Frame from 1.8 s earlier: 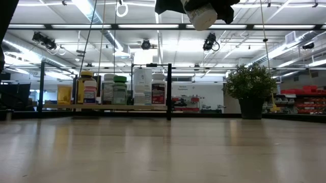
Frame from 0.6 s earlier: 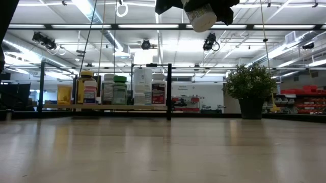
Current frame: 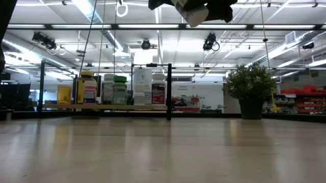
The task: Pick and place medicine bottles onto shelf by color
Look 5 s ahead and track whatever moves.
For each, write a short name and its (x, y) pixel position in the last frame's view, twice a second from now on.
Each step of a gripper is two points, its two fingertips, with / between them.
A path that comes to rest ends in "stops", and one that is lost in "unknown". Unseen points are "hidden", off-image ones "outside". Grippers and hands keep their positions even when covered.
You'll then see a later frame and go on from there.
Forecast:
white medicine bottle: (189, 8) (170, 12) (152, 17) (150, 50) (155, 72) (158, 84) (158, 87) (157, 90) (152, 92) stops
robot's left gripper: (178, 8)/outside outside (149, 13)/(151, 7) (148, 45)/(149, 43) (154, 65)/(154, 65) (158, 78)/(156, 77) (153, 86)/(152, 85) (158, 86)/(157, 86) (152, 86)/(153, 86) (155, 84)/(156, 84) (158, 67)/(159, 66)
robot's right gripper: (187, 14)/(193, 25) (189, 25)/(196, 33) (186, 18)/(194, 30) (188, 15)/(193, 30) (194, 22)/(198, 35) (200, 30)/(205, 42) stops

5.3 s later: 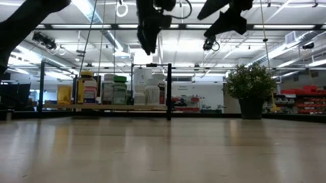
robot's left gripper: (149, 56)/(152, 54) (161, 19)/(165, 9) outside outside outside outside outside outside (96, 4)/(96, 3) (86, 9)/(86, 9) (78, 14)/(78, 14)
robot's right gripper: (198, 22)/(204, 38) (216, 7)/(221, 22) (234, 9)/(234, 22) (246, 26)/(246, 27) (248, 29)/(248, 29) (245, 34)/(245, 34) (244, 37)/(244, 38) (245, 35)/(245, 35) (245, 35)/(245, 36) (245, 38)/(245, 38) (245, 38)/(245, 39)

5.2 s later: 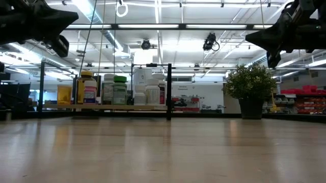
robot's left gripper: (78, 18)/(78, 18) (79, 21)/(79, 21) (81, 33)/(81, 33) (81, 40)/(81, 40) stops
robot's right gripper: (245, 39)/(245, 40) (246, 43)/(245, 44) (246, 44)/(246, 44) (249, 48)/(249, 48) (252, 49)/(252, 49) (257, 44)/(257, 45) (257, 40)/(256, 40) stops

